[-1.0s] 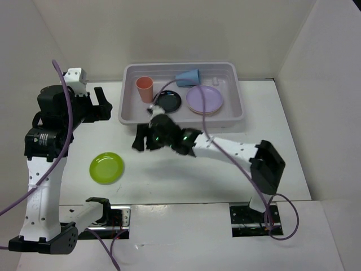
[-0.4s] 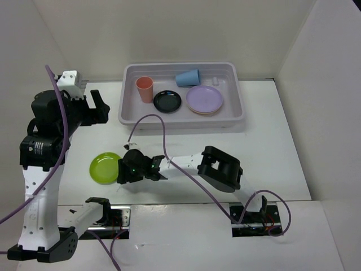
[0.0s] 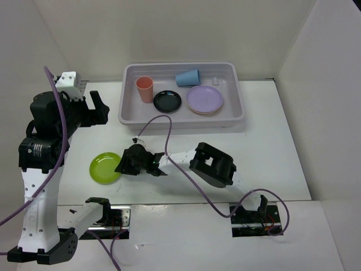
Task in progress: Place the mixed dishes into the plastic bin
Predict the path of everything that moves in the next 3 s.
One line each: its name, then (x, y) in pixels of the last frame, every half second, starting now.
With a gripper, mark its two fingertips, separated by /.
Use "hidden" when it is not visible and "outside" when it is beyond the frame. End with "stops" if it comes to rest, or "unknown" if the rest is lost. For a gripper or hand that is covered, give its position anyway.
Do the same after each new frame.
green plate: (107, 168) (107, 152) (123, 115) (158, 95) (169, 97) (168, 99) (168, 100)
robot's left gripper: (84, 108)/(107, 108) (83, 108)/(107, 107) (86, 102)/(110, 102) (89, 100)/(112, 101) (90, 100)/(113, 100) (91, 100)/(114, 101) (97, 99)/(118, 101)
robot's right gripper: (116, 171)/(122, 172) (118, 169)/(118, 169) (135, 120)/(135, 120) (181, 88)/(181, 88) (180, 105)/(180, 105) (178, 99)/(181, 101) (180, 85)/(195, 92)

